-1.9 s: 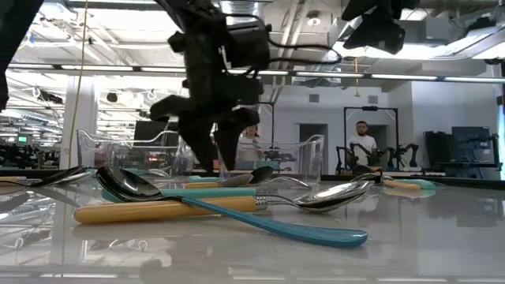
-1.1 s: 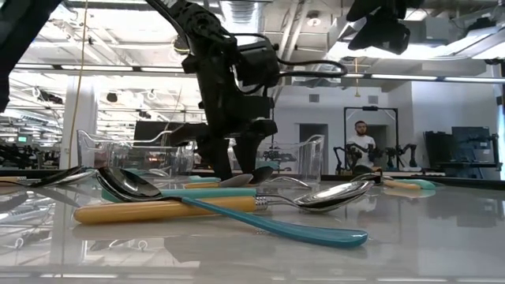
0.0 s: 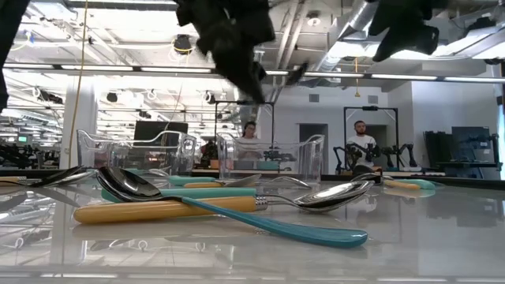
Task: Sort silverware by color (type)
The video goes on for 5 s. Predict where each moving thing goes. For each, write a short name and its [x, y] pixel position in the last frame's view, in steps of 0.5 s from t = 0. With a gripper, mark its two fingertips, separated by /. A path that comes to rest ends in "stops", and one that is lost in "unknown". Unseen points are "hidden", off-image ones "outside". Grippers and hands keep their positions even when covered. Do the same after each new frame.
blue-handled spoon: [272, 89] [264, 25] [261, 37] [257, 42] hidden hidden hidden hidden hidden hidden hidden
robot's left gripper: [262, 99]/[262, 99] [265, 40]/[265, 40] [257, 51]/[257, 51] [253, 56]/[253, 56] [254, 59]/[254, 58] [240, 11]/outside [225, 11]/outside outside [227, 3]/outside [224, 4]/outside [191, 23]/[187, 1]
robot's right gripper: [371, 37]/[375, 61] outside/[312, 8] outside/[296, 13] [264, 12]/[276, 29] [271, 32]/[273, 34] [332, 7]/[332, 9] outside outside outside outside outside

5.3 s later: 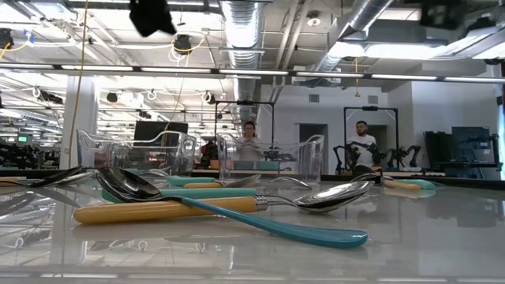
teal-handled knife: [213, 181] [213, 181] [213, 181] [213, 181] [213, 181] [213, 181] [207, 158] [180, 120] [148, 135] [137, 167] [136, 170]
robot's left gripper: [174, 35]/[165, 12] [137, 88]/[121, 65] [156, 115]/[141, 103] [186, 155]/[171, 154] [212, 159]/[200, 161] [199, 184]/[181, 187] [189, 186]/[186, 186] [180, 109]/[179, 110] [142, 129]/[142, 129] [134, 141]/[133, 145] [154, 122]/[154, 114]
robot's right gripper: outside/[405, 2] outside/[333, 21] [299, 48]/[303, 66] [309, 44]/[311, 62] [320, 53]/[321, 70] [321, 54]/[323, 71] [317, 50]/[319, 68] [310, 52]/[315, 69] [300, 44]/[305, 60] [300, 43]/[305, 59] [306, 56]/[311, 72]

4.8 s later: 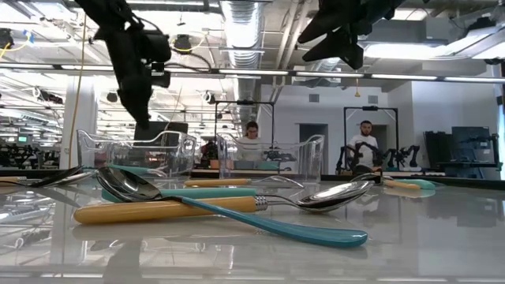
yellow-handled fork: [239, 181] [239, 181] [239, 181] [239, 181] [267, 95] [261, 110] [264, 130] [256, 175] stops
robot's left gripper: [146, 129]/[147, 127] [206, 121]/[204, 113] [248, 172]/[250, 172] [241, 194]/[240, 194] [272, 96]/[272, 96] [264, 110]/[264, 110] [268, 131]/[268, 132] [264, 103]/[268, 106] [209, 27]/[212, 23] [160, 24]/[167, 16] [162, 26]/[168, 18]
robot's right gripper: [301, 43]/[305, 59] [309, 60]/[314, 74] [345, 67]/[347, 82] [342, 68]/[345, 82] [340, 60]/[344, 76] [336, 52]/[341, 68] [340, 60]/[347, 75] [377, 121]/[382, 122] [399, 165]/[396, 163] [386, 172]/[382, 168] [380, 146]/[379, 144]

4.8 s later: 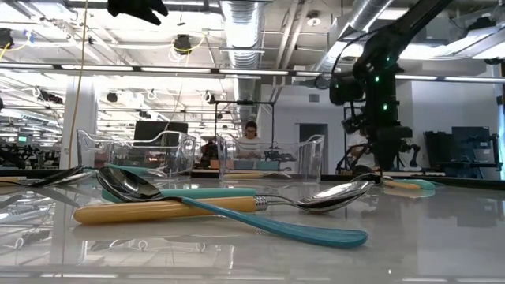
blue-handled spoon: [36, 179] [36, 179] [36, 179] [36, 179] [60, 160] [123, 111] [222, 62] [223, 82] [220, 95] hidden hidden
robot's left gripper: [160, 25]/[167, 18] [129, 56]/[130, 41] [23, 121]/[14, 106] outside outside [111, 126]/[111, 126] [233, 57]/[233, 57] [230, 87]/[230, 87] [227, 93]/[228, 93] [226, 94]/[227, 94] [197, 68]/[196, 53]
robot's right gripper: [387, 168]/[384, 165] [371, 113]/[373, 115] [369, 86]/[370, 91] [365, 84]/[366, 89] [371, 80]/[373, 87] [425, 45]/[424, 61] outside [260, 10]/[275, 37] [238, 55]/[259, 71] [246, 62]/[246, 62] outside

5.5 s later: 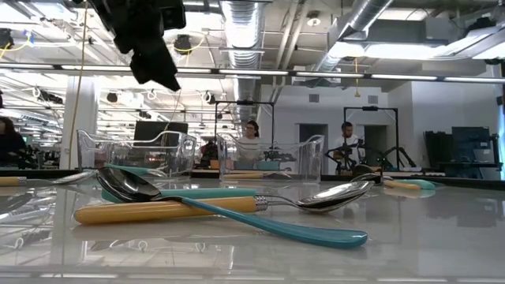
yellow-handled spoon: [39, 181] [39, 181] [39, 181] [111, 128] [217, 70] [267, 132] [265, 174] stops
yellow-handled utensil: [390, 183] [390, 183] [390, 183] [390, 183] [390, 183] [390, 183] [390, 183] [390, 183] [390, 183] [392, 184] [358, 144]
robot's left gripper: [177, 90]/[174, 76] [78, 131]/[80, 124] [24, 177]/[26, 179] [55, 175]/[55, 175] [243, 61]/[243, 60] [266, 132]/[267, 132] [261, 147]/[263, 150] [236, 77]/[241, 75] [216, 36]/[221, 27] [200, 47]/[205, 38] [197, 49]/[201, 40]
robot's right gripper: outside outside outside outside outside outside [391, 2]/[397, 24] [370, 95]/[382, 100] [377, 164]/[388, 164] [385, 191]/[393, 189] [388, 155]/[392, 157]

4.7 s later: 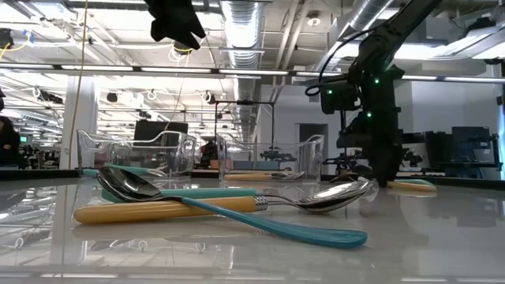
yellow-handled utensil: [392, 184] [335, 117] [287, 90] [267, 124] [268, 161] [268, 176] stops
robot's left gripper: [198, 49]/[202, 40] [197, 48]/[200, 39] [182, 30]/[186, 20] [182, 24]/[185, 11] [182, 20]/[184, 7] [177, 21]/[178, 8] [98, 59]/[83, 36] outside outside outside outside
robot's right gripper: [386, 190]/[390, 189] [360, 116]/[363, 120] [278, 82]/[280, 87] [268, 112]/[268, 117] [270, 107]/[272, 120] [254, 50]/[258, 70] [347, 74]/[353, 89] [352, 68]/[355, 84] [353, 65]/[355, 82] [351, 65]/[355, 82] [359, 44]/[362, 67]

